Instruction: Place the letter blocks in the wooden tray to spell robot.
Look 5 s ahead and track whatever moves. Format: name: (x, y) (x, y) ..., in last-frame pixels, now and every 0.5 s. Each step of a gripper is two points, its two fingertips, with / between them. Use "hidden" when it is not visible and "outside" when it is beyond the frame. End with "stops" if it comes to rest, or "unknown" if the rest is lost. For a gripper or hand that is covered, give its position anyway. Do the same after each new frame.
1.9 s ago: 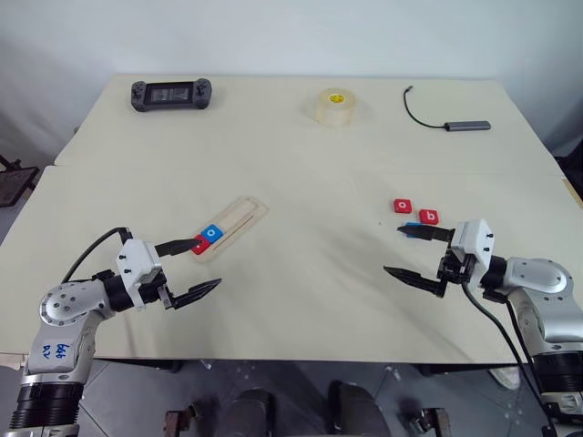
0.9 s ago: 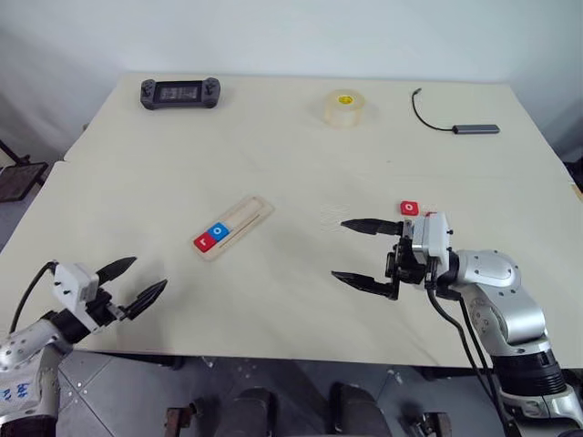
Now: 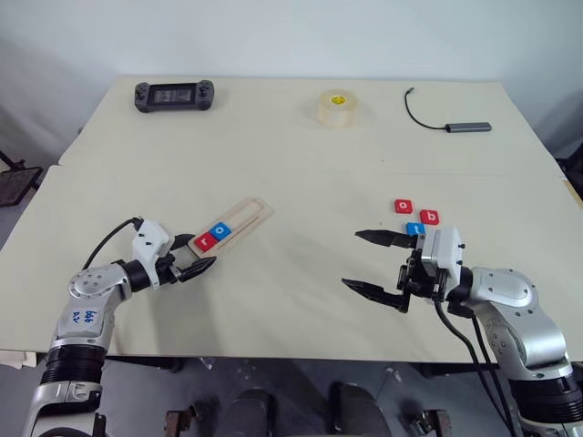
wooden tray: (231, 229) (285, 232) (347, 273) (349, 273) (346, 272) (346, 272) (348, 272) (347, 272) stops
red letter r block: (206, 241) (253, 242) (312, 268) (313, 268) (311, 267) stops
blue letter o block: (220, 231) (273, 234) (332, 269) (335, 269) (333, 268) stops
red letter b block: (429, 217) (437, 219) (435, 218) (436, 219) (432, 218) (433, 217) (435, 218) (436, 218) (430, 215) hidden (444, 215)
left gripper: (196, 235)/(217, 258) (248, 230)/(259, 263) (310, 253)/(311, 289) (275, 241)/(279, 280) (247, 229)/(256, 269) (229, 226)/(246, 265) (223, 229)/(242, 266) (224, 229)/(244, 266) (230, 231)/(249, 268) (234, 231)/(254, 269) (244, 229)/(261, 269)
right gripper: (354, 234)/(341, 280) (384, 246)/(369, 289) (437, 280)/(414, 320) (478, 283)/(443, 313) (498, 264)/(457, 287) (468, 224)/(431, 239) (443, 212)/(411, 223) (432, 207)/(405, 215) (429, 209)/(416, 216) (426, 209)/(418, 215) (437, 209)/(428, 216)

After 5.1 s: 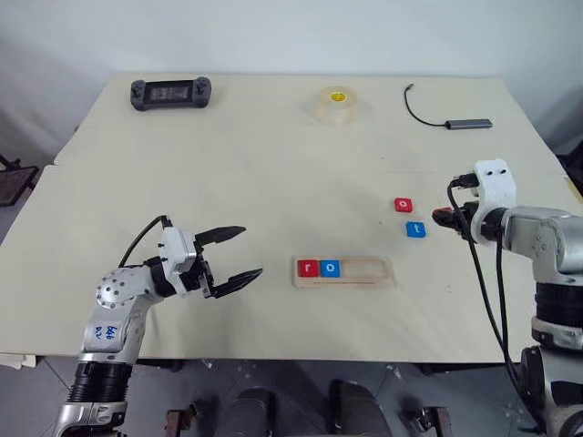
red letter b block: (444, 215) (422, 270) (426, 274) (423, 273) (408, 268) (376, 260) (352, 265) (350, 268) (349, 268) stops
left gripper: (247, 229)/(263, 269) (257, 229)/(270, 272) (263, 236)/(272, 281) (269, 242)/(277, 287) stops
right gripper: (441, 209)/(432, 216) (419, 265)/(408, 271) (437, 258)/(414, 287) (428, 260)/(423, 289) (411, 259)/(411, 279) (377, 250)/(379, 270) (356, 253)/(358, 274) (364, 252)/(366, 275) (357, 267)/(357, 270) (382, 266)/(373, 273) (457, 269)/(428, 283)

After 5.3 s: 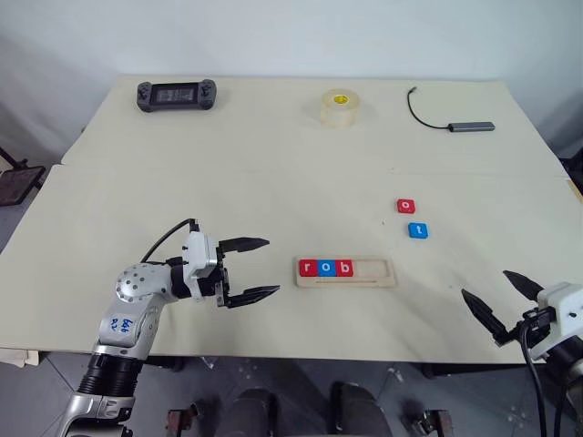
red letter o block: (405, 206) (408, 206) (410, 206) (407, 206) (402, 204) hidden (426, 266) (423, 269) (422, 270) (425, 272) (399, 261)
left gripper: (270, 242)/(281, 287) (270, 237)/(282, 280) (270, 236)/(283, 279) (271, 235)/(284, 279) (272, 235)/(285, 279) (276, 235)/(288, 279) (281, 236)/(291, 279) stops
right gripper: (503, 271)/(461, 290) (463, 218)/(429, 234) (445, 206)/(413, 219) (426, 203)/(402, 212) (404, 198)/(390, 205) (408, 220)/(399, 224) (421, 254)/(410, 258) (432, 258)/(420, 274) (443, 248)/(435, 281) (423, 263)/(422, 282) (395, 252)/(397, 273)

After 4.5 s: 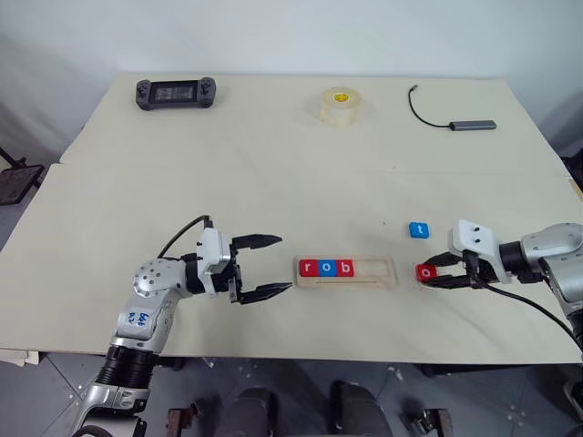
red letter o block: (425, 272) (399, 261) (374, 266) (364, 268) (361, 267) (362, 266) (361, 266) (358, 265) (362, 267) stops
blue letter t block: (419, 230) (415, 229) hidden hidden hidden (424, 231) (420, 230) (417, 229) (422, 231) (423, 236) (426, 261)
right gripper: (423, 263)/(422, 282) (395, 252)/(397, 273) (367, 251)/(372, 280) (370, 255)/(373, 278) (373, 261)/(373, 270) (383, 255)/(382, 265) (440, 268)/(420, 290) (461, 252)/(426, 271) (432, 225)/(407, 229) (424, 231)/(413, 237) (438, 242)/(412, 255)

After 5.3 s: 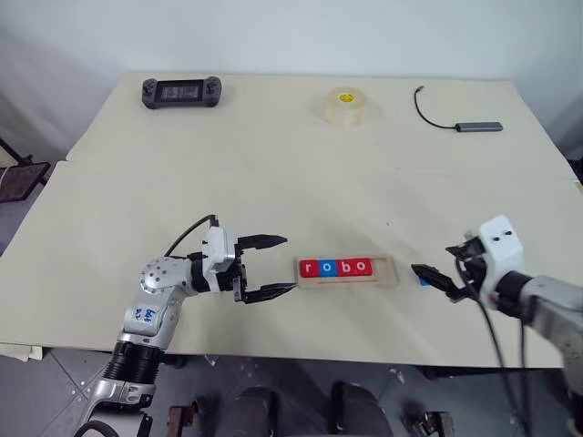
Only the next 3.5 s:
blue letter t block: (427, 277) (422, 272) (420, 271) (403, 272) (384, 266) (378, 264) stops
left gripper: (288, 239)/(298, 284) (284, 238)/(295, 282) (282, 240)/(293, 287) (281, 241)/(292, 287) (278, 241)/(290, 286) (270, 242)/(282, 286) (252, 244)/(265, 287) (241, 243)/(256, 284)
right gripper: (445, 249)/(411, 266) (434, 253)/(434, 292) (418, 260)/(421, 292) (402, 262)/(405, 282) (384, 256)/(388, 277) (386, 251)/(389, 281) (414, 251)/(408, 290) (422, 257)/(414, 300)

